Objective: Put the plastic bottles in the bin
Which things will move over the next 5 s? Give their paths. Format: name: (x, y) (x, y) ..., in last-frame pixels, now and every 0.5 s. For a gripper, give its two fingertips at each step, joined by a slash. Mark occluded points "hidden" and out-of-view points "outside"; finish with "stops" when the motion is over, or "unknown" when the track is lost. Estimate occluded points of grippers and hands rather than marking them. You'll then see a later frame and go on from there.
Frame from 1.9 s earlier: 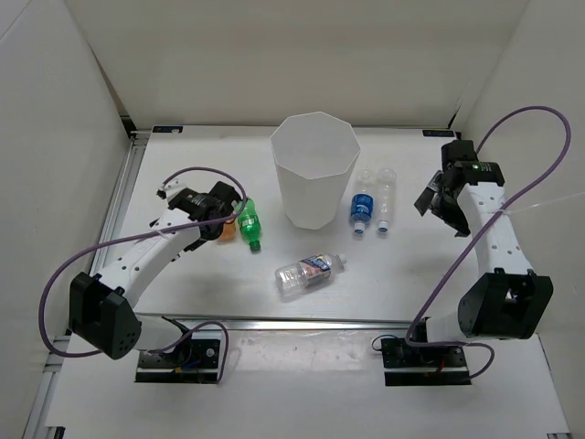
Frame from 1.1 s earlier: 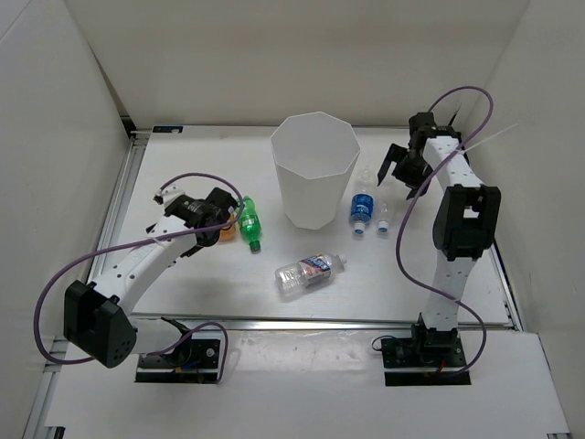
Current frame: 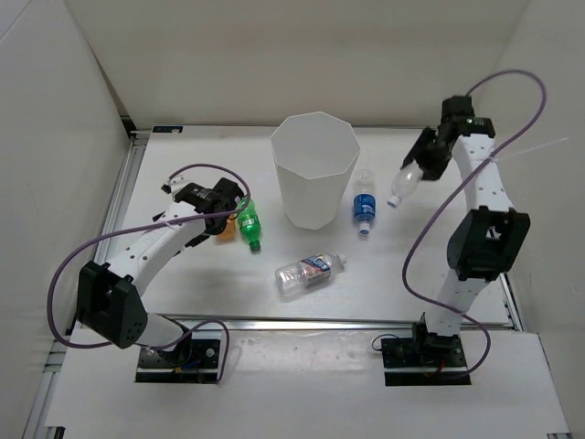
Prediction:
clear unlabeled bottle: (410, 177) (348, 117) hidden hidden hidden hidden hidden hidden hidden hidden hidden
blue-label water bottle: (365, 202) (362, 201) (364, 201) (364, 201) (368, 203) (387, 178) (385, 110) (313, 161) hidden hidden hidden
small orange bottle: (225, 221) (225, 221) (225, 221) (225, 221) (225, 221) (225, 221) (225, 221) (225, 221) (225, 221) (221, 221) (220, 158)
robot's left gripper: (169, 248)/(196, 232) (170, 245)/(200, 232) (158, 227)/(188, 206) (175, 222)/(205, 206) (179, 229)/(210, 213) (179, 235)/(209, 218) (182, 240)/(211, 224) (191, 224)/(221, 208) (205, 217)/(233, 207) (206, 225)/(232, 215) (206, 200)/(223, 189)
robot's right gripper: (402, 169)/(417, 179) (333, 93)/(350, 101) (342, 115)/(369, 131) (367, 173)/(391, 191) (359, 196)/(381, 210) (382, 194)/(396, 206) (374, 96)/(387, 109) (313, 112)/(338, 124) (350, 121)/(377, 132) (351, 136)/(378, 148) (352, 146)/(379, 158)

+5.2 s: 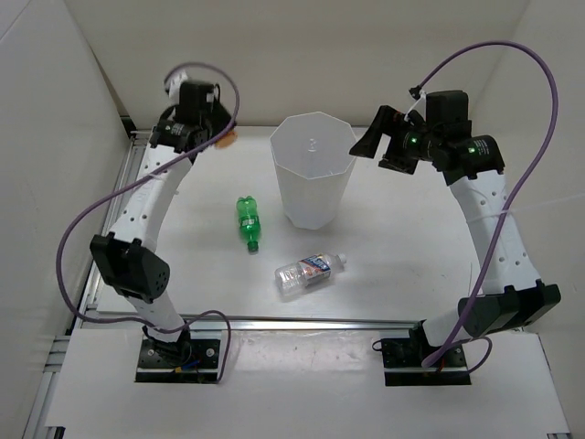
small orange bottle: (219, 131) (300, 96) (312, 155) (314, 166) (312, 168) (317, 182) (317, 184) hidden hidden hidden hidden
green soda bottle: (249, 223) (249, 223) (249, 223) (249, 223) (244, 225) (240, 153) (265, 113) (293, 152) (314, 181) stops
clear bottle with blue, white and orange label: (309, 273) (309, 273) (309, 273) (309, 273) (309, 273) (309, 273) (309, 273) (309, 273) (308, 272) (306, 271) (319, 255)
white octagonal bin: (315, 170) (313, 171) (306, 174) stops
robot's left gripper: (213, 137)/(231, 123) (300, 127)/(329, 118) (200, 162)/(226, 142) (224, 216)/(250, 204) (238, 225)/(254, 218) (210, 137)/(225, 123) (279, 116)/(305, 104) (187, 137)/(220, 120) (164, 209)/(196, 191) (154, 219)/(187, 200) (150, 222)/(183, 204)
robot's right gripper: (352, 150)/(379, 162) (366, 147)/(393, 162) (370, 159)/(397, 174) (367, 160)/(393, 176) (367, 160)/(393, 175) (366, 160)/(392, 176) (365, 164)/(390, 180) (357, 226)/(373, 252) (328, 253)/(342, 282) (305, 252)/(322, 277) (315, 255)/(330, 273)

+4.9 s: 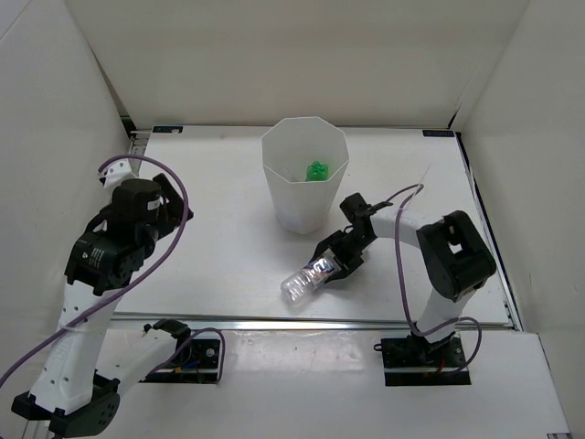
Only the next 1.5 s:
clear bottle with blue, white and orange label: (313, 275) (340, 182) (323, 152) (298, 163)
robot's left gripper: (150, 222)/(183, 204) (147, 223)/(181, 206) (145, 223)/(180, 206) (145, 244)/(177, 225)
robot's right gripper: (311, 263)/(325, 281) (341, 168)/(355, 190) (326, 117)/(350, 141) (378, 153)/(409, 175)

